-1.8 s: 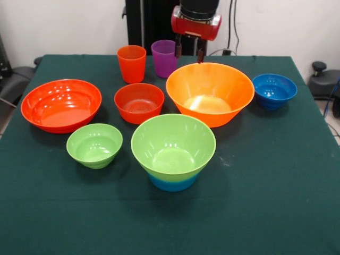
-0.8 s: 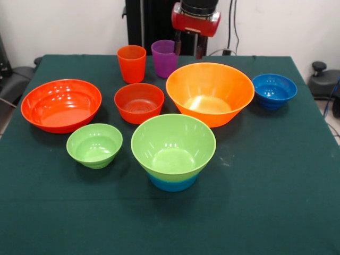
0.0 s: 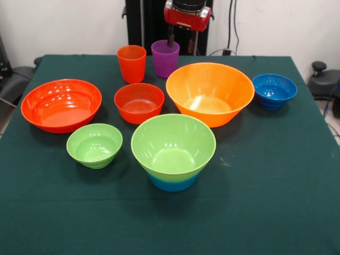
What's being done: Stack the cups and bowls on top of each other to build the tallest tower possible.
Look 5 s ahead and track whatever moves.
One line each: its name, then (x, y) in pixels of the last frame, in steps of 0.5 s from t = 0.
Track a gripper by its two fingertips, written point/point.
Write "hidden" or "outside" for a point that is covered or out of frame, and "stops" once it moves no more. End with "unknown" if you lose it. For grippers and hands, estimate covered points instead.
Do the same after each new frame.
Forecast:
purple cup: (165, 58) (165, 58) (165, 58) (165, 58) (165, 58) (166, 58) (167, 57) (167, 56) (166, 53) (163, 50) (160, 46)
gripper: (192, 52)/(177, 48) (190, 50)/(175, 46) (190, 54)/(176, 51) (190, 55)/(176, 51) (190, 55)/(176, 51) (190, 54)/(176, 51) (188, 53)/(174, 50) (188, 56)/(174, 53) (186, 57)/(173, 54) (179, 54)/(179, 54) (175, 49)/(175, 49)

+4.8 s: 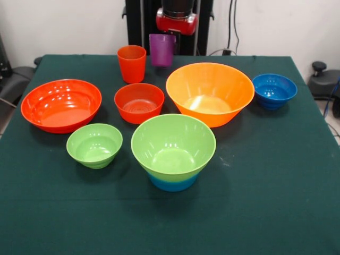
purple cup: (162, 50) (159, 39) (165, 31) (176, 40) (175, 63) (178, 86) (186, 115) (185, 131) (190, 125) (193, 119) (193, 112)
large green bowl: (173, 148) (173, 148) (173, 148) (173, 148) (173, 148) (173, 148) (172, 155) stops
light blue bowl: (172, 169) (172, 169) (172, 169) (172, 169) (172, 169) (172, 169) (173, 176) (172, 179) stops
gripper: (177, 53)/(177, 53) (172, 40)/(172, 40) (181, 35)/(181, 35) (195, 43)/(195, 43) (194, 66)/(194, 66) (197, 93)/(197, 93) (205, 123)/(205, 123) (203, 142)/(203, 142) (208, 131)/(208, 131) (213, 120)/(213, 120) (213, 117)/(213, 117)

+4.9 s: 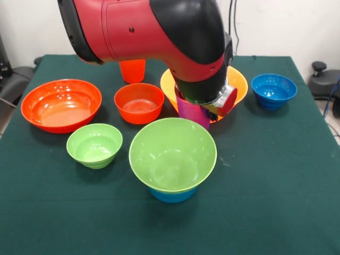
purple cup: (193, 116) (193, 95) (198, 65) (205, 58) (205, 74) (201, 98) (199, 106) (194, 111) (187, 123) (176, 142) (171, 144)
gripper: (213, 120)/(213, 120) (214, 103)/(214, 103) (221, 71)/(221, 71) (230, 59)/(230, 59) (229, 78)/(229, 78) (222, 109)/(222, 109) (220, 114)/(220, 114) (217, 114)/(217, 114) (207, 133)/(207, 133) (196, 151)/(196, 151) (192, 152)/(192, 152)

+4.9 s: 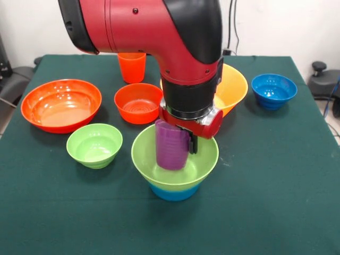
purple cup: (172, 144) (168, 144) (167, 144) (167, 144) (168, 145) (167, 148) (167, 148) (167, 148) (169, 149) (169, 151) (173, 151)
gripper: (192, 152)/(192, 152) (187, 152)/(187, 152) (186, 152)/(186, 152) (188, 152)/(188, 152) (188, 154)/(188, 154) (186, 157)/(186, 157) (186, 156)/(186, 156) (187, 156)/(187, 156) (189, 156)/(189, 156) (194, 157)/(190, 155) (207, 161)/(189, 151)

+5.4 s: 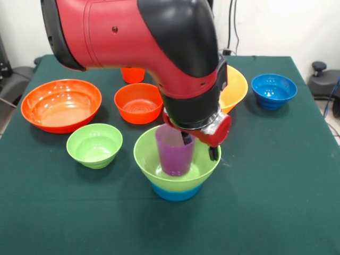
gripper: (213, 159)/(195, 149) (224, 147)/(204, 138) (229, 139)/(207, 129) (230, 133)/(208, 124) (278, 94)/(255, 88) (331, 81)/(306, 76) outside/(320, 94) (327, 103)/(306, 96) (308, 105)/(289, 97) (300, 106)/(282, 98) (289, 103)/(273, 95)

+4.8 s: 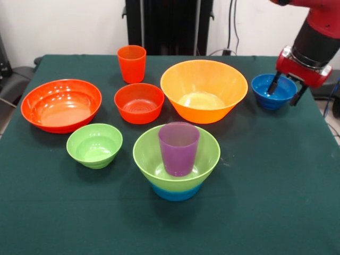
small dark blue bowl: (274, 91) (274, 91) (273, 89) (273, 89) (274, 89) (269, 70) (250, 57) (202, 55) (163, 68) (165, 100) (174, 113)
gripper: (293, 104)/(276, 96) (285, 101)/(269, 93) (293, 104)/(278, 96) (303, 102)/(293, 97) (294, 95)/(294, 95) (292, 67)/(292, 67) (278, 57)/(278, 57) (221, 57)/(221, 57) (173, 63)/(173, 63) (190, 100)/(190, 100) (200, 119)/(200, 119)

